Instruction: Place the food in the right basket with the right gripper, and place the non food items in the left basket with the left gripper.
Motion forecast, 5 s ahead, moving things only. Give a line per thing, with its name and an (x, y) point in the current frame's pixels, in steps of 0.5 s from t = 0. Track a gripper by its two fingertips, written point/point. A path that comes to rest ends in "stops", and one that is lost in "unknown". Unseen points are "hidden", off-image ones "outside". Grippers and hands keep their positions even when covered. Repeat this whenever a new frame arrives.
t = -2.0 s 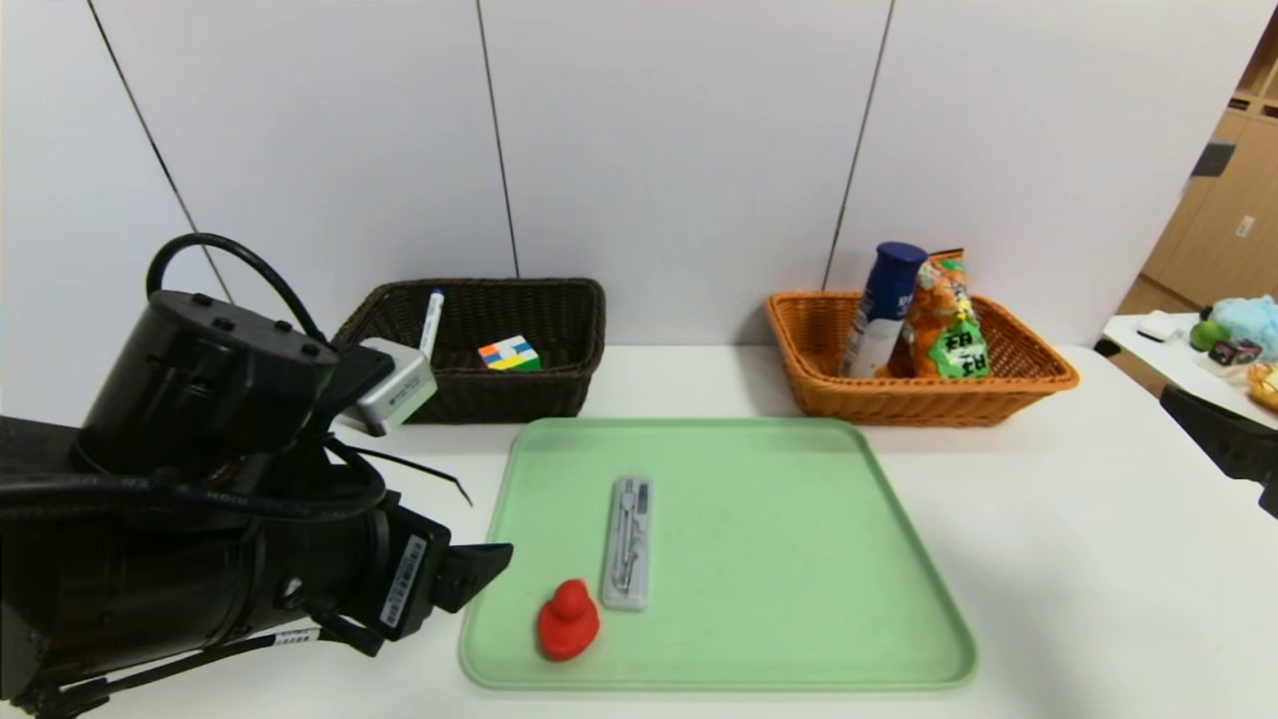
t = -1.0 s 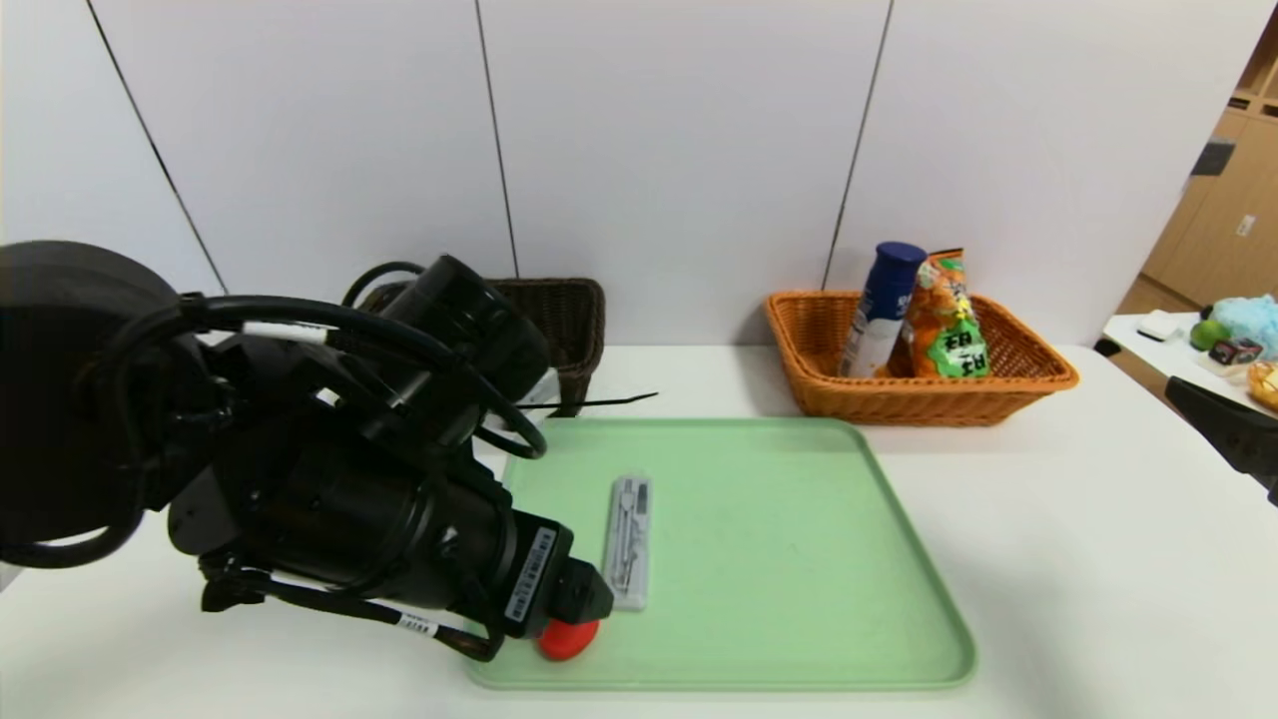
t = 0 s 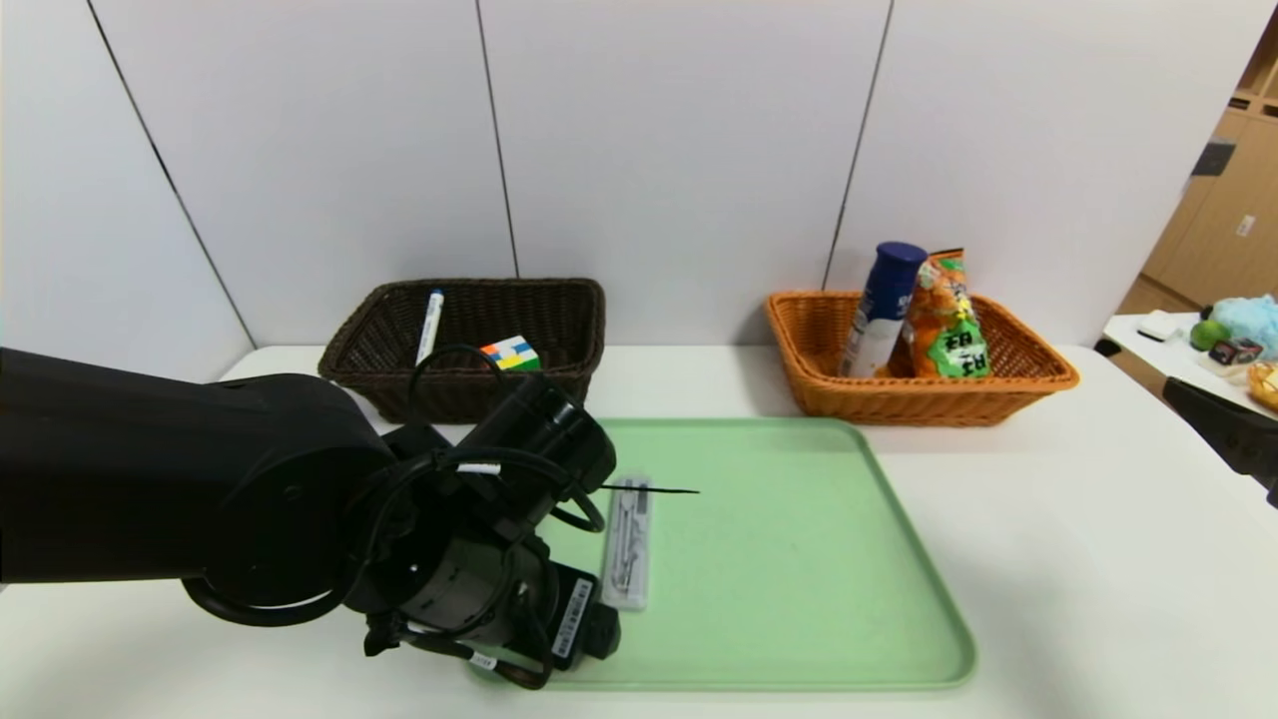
red rubber duck: hidden hidden (567, 621) (565, 616) (563, 599) (514, 422) (459, 320) (433, 308) hidden (445, 362) (445, 362)
robot's left gripper: (504, 594)/(608, 633) (511, 597)/(613, 637) (519, 610)/(614, 654) (528, 631)/(573, 655) (534, 599)/(575, 618) (502, 418)/(538, 428) (444, 308)/(477, 316) (422, 313)/(452, 320) (413, 312)/(460, 322) (421, 287)/(490, 298) (518, 363)/(618, 357)

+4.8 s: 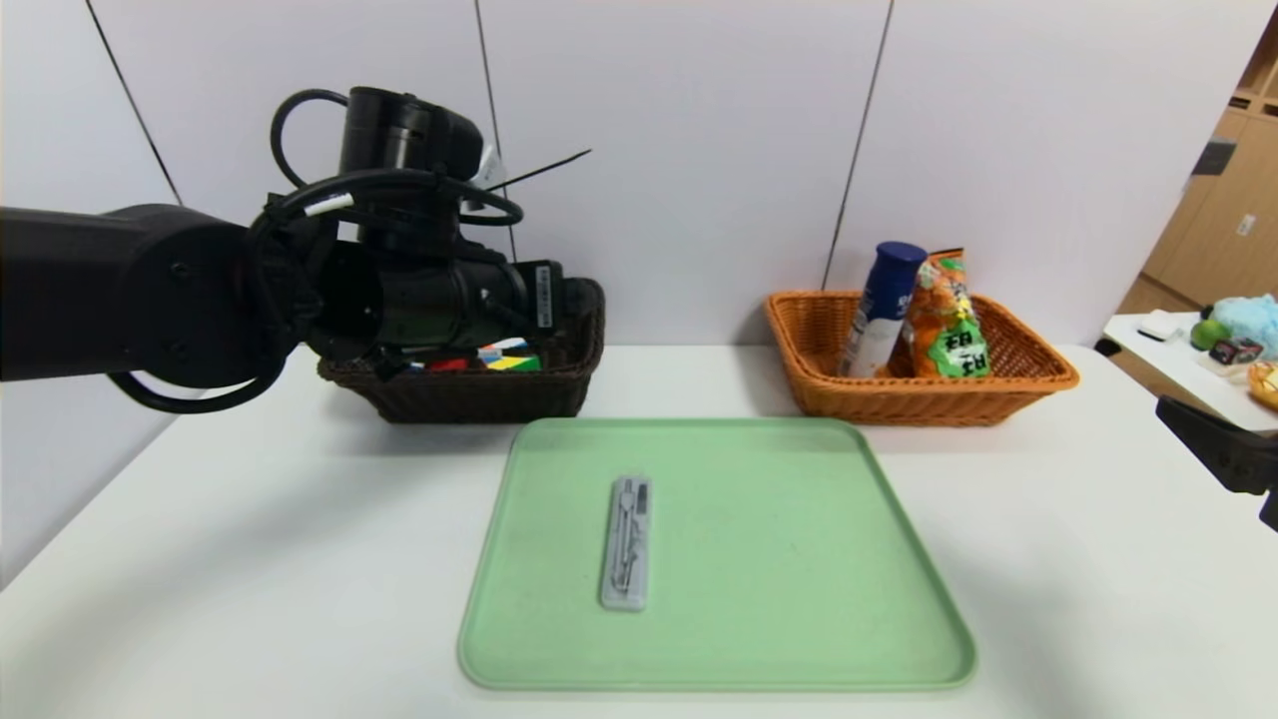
clear plastic compass case: (627, 541) (627, 541) (627, 541) (627, 541) (627, 541) (627, 541) (627, 541) (623, 541) (619, 529) (614, 462) (563, 329)
robot's left gripper: (495, 303)/(580, 299) (477, 460)/(583, 492) (537, 495)/(645, 534) (554, 500)/(656, 537) (584, 502)/(680, 532) (576, 511)/(671, 543) (571, 519)/(661, 550) (589, 528)/(631, 544) (594, 531)/(625, 542) (600, 448)/(632, 456) (566, 317)/(599, 321)
robot's right gripper: (1172, 412)/outside (1180, 408)/outside (1181, 419)/outside (1181, 432)/outside (1182, 441)/outside stops

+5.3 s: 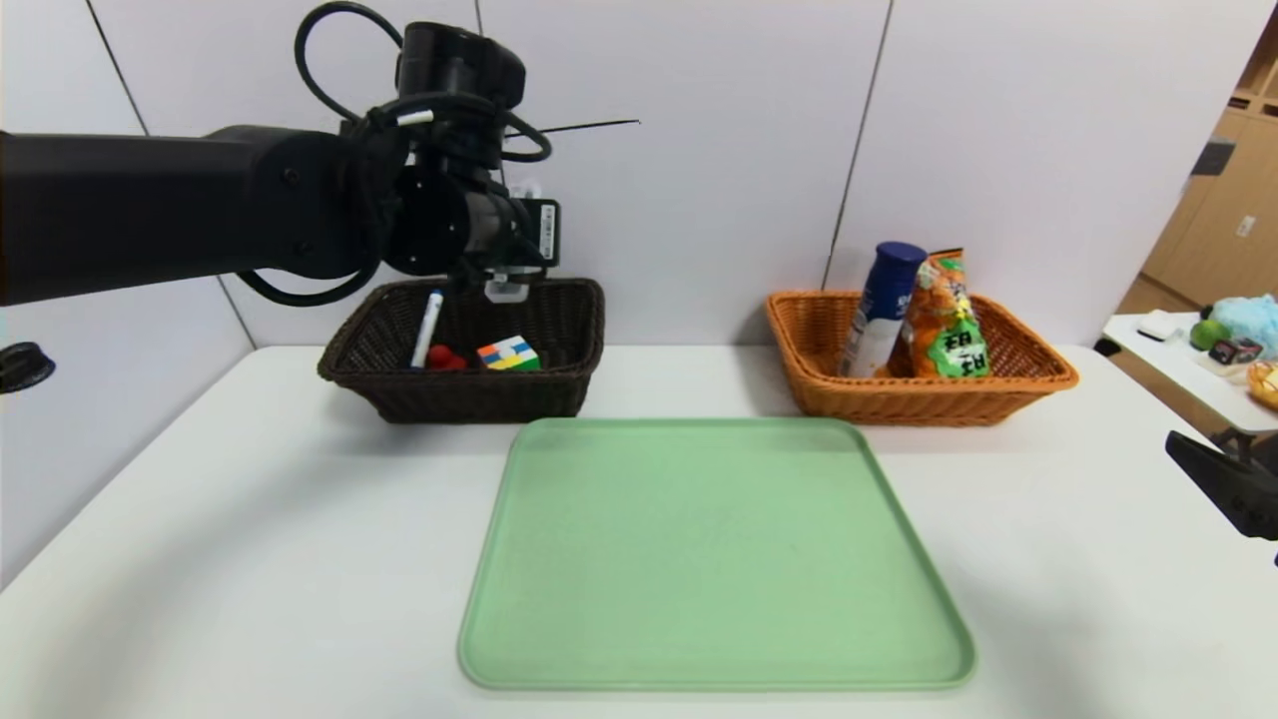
clear plastic compass case: (515, 242) (525, 278) (534, 324) (535, 348) stops
robot's left gripper: (504, 238)/(535, 239) (519, 258)/(547, 259) (529, 294)/(555, 295) (519, 294)/(567, 296) (498, 263)/(568, 263) (306, 255)/(414, 251) outside/(117, 413) outside/(69, 613) outside/(27, 687) outside outside
robot's right gripper: (1180, 448)/outside (1184, 449)/outside (1185, 449)/outside (1183, 452)/outside (1186, 445)/outside (1234, 409)/outside outside outside outside outside outside

